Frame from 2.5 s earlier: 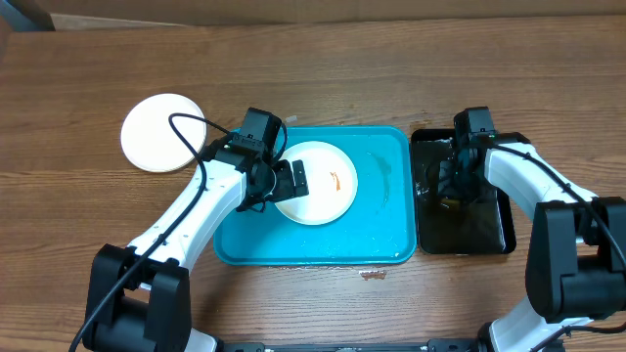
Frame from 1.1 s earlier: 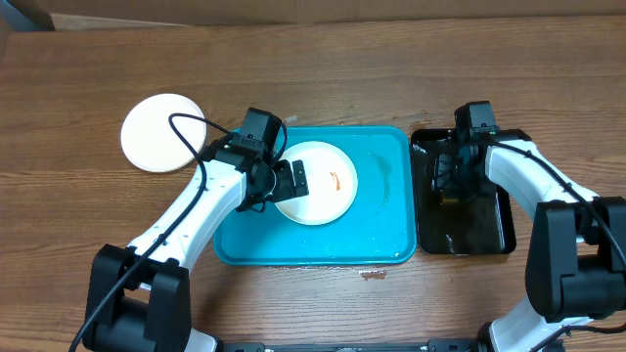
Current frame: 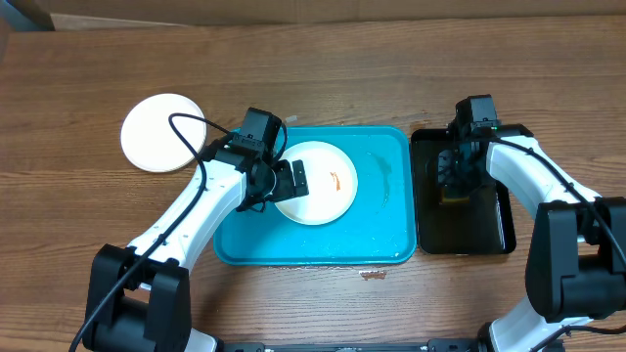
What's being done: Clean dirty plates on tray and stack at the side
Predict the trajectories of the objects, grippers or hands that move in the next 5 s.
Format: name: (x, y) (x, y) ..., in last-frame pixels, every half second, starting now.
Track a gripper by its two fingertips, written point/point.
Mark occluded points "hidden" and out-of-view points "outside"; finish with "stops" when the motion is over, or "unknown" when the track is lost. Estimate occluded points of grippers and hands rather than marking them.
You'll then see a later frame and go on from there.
robot's left gripper: (257, 198)/(301, 186) (259, 195)/(302, 183) (259, 194)/(302, 183) (259, 194)/(302, 182) (259, 194)/(302, 182) (262, 193)/(299, 183) (268, 189)/(292, 183) (265, 199)/(284, 194) (266, 202)/(282, 198) (261, 198)/(274, 194) (266, 191)/(277, 187)
robot's right gripper: (441, 177)/(463, 179) (443, 182)/(463, 183) (430, 179)/(474, 182) (443, 177)/(457, 177) (441, 180)/(459, 180) (449, 181)/(449, 181) stops

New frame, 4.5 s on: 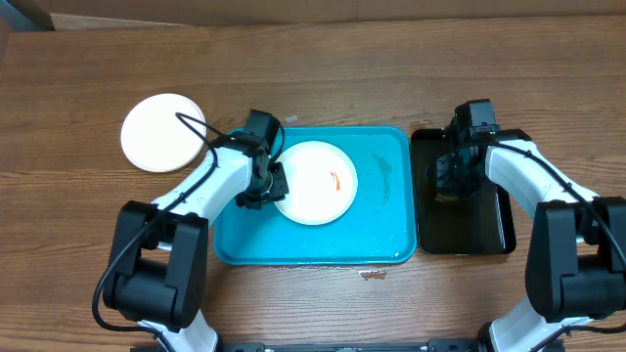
white plate: (314, 183) (314, 183) (316, 183) (317, 182) (318, 182) (318, 182) (318, 182) (318, 182) (324, 183) (335, 188) (336, 187)
green and yellow sponge: (452, 182) (452, 182) (452, 182) (453, 180) (465, 181) (471, 174) (467, 168) (465, 167) (441, 159) (389, 162) (374, 172)
robot's left gripper: (261, 198)/(274, 194) (266, 191)/(277, 187) (269, 193)/(274, 191) (274, 192)/(274, 192) (272, 192)/(276, 191) (269, 192)/(279, 189) (271, 192)/(278, 189) (272, 191)/(278, 189) (279, 190)/(279, 190) (289, 193)/(289, 193) (290, 193)/(290, 193)
robot's right gripper: (448, 180)/(450, 180) (448, 180)/(450, 180) (448, 180)/(450, 180) (455, 177)/(455, 177) (468, 180)/(468, 180) (471, 173)/(471, 173) (470, 168)/(470, 168) (469, 165)/(470, 165) (441, 158)/(441, 158) (387, 164)/(387, 164) (375, 170)/(375, 170)

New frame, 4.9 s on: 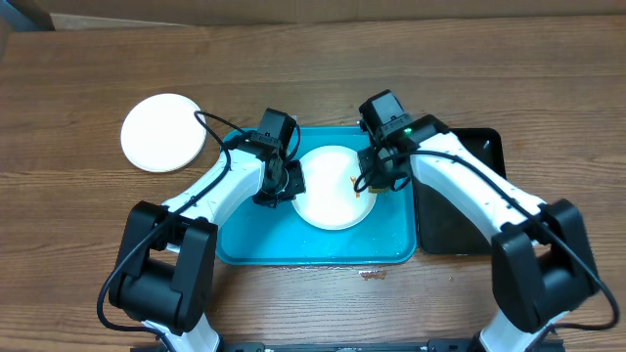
white plate: (335, 188) (339, 185) (340, 184) (344, 183) (344, 183) (344, 183) (344, 183) (345, 183) (345, 184) (341, 187) (335, 152)
green and yellow sponge: (375, 172) (372, 171) (370, 176) (369, 177) (364, 181) (346, 178) (425, 166) (467, 167) stops
robot's left gripper: (289, 192)/(289, 192) (295, 194)/(295, 194) (296, 193)/(296, 193) (301, 195)/(301, 195) (301, 195)/(301, 195) (301, 195)/(302, 195) (302, 195)/(302, 195) (302, 195)/(303, 194) (298, 196)/(310, 192) (301, 196)/(302, 196) (288, 155)/(288, 155)
robot's right gripper: (377, 171)/(377, 171) (375, 168)/(376, 168) (375, 175)/(375, 175) (375, 177)/(375, 177) (362, 181)/(362, 181) (341, 187)/(341, 187) (423, 160)/(424, 160) (465, 170)/(470, 171) (466, 136)/(495, 144) (521, 128)/(563, 153) (522, 127)/(564, 152)

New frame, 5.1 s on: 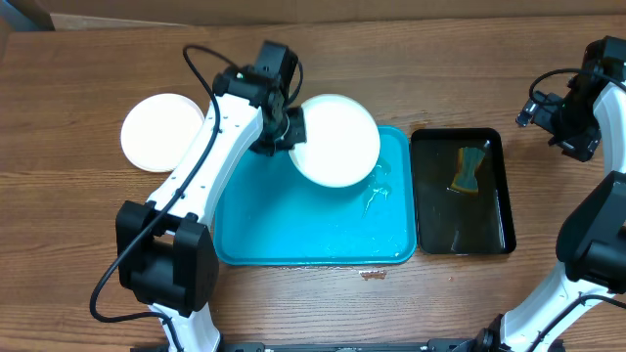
white plate: (334, 140) (417, 131) (451, 148) (441, 147) (410, 132) (302, 105) (183, 104) (144, 115) (164, 132) stops
robot's left gripper: (290, 142)/(290, 142) (367, 126)/(367, 126) (416, 145)/(416, 145) (428, 148)/(428, 148) (377, 127)/(377, 127) (251, 107)/(251, 107) (129, 123)/(129, 123) (102, 134)/(102, 133) (128, 129)/(158, 108) (162, 98)/(201, 82) (165, 98)/(204, 84)

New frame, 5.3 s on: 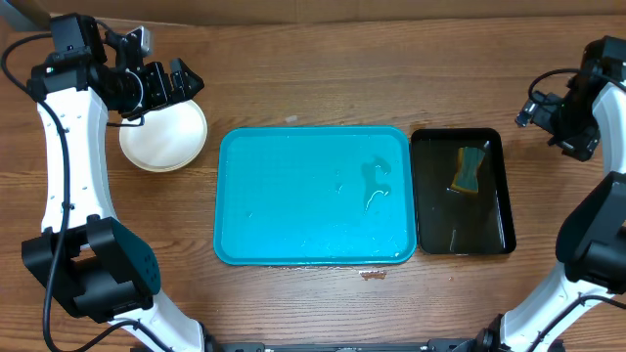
robot's left gripper: (165, 98)/(204, 84) (165, 98)/(204, 84) (165, 98)/(204, 84) (165, 98)/(204, 84) (165, 98)/(204, 84) (165, 98)/(204, 84) (165, 98)/(204, 84) (165, 98)/(204, 84) (165, 98)/(204, 84) (152, 79)/(205, 73) (150, 137)/(228, 156)
robot's right gripper: (520, 126)/(563, 150) (489, 82)/(551, 96) (564, 120)/outside (525, 194)/(598, 184) (479, 190)/(538, 181) (463, 194)/(516, 189) (454, 201)/(507, 194) stops

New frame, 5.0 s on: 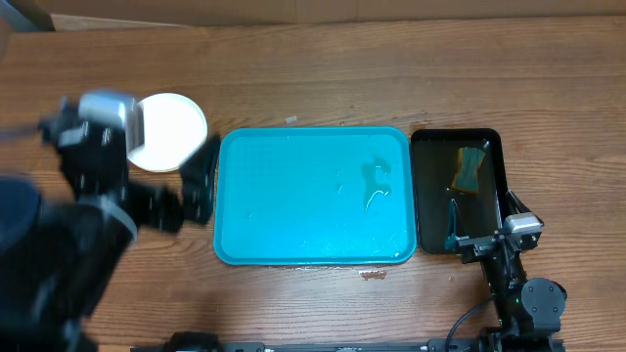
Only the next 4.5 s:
robot's left gripper: (151, 128)/(229, 146) (159, 180)/(227, 192) (154, 194)/(220, 208) (169, 195)/(219, 195) (177, 211)/(221, 201) (170, 209)/(223, 205) stops

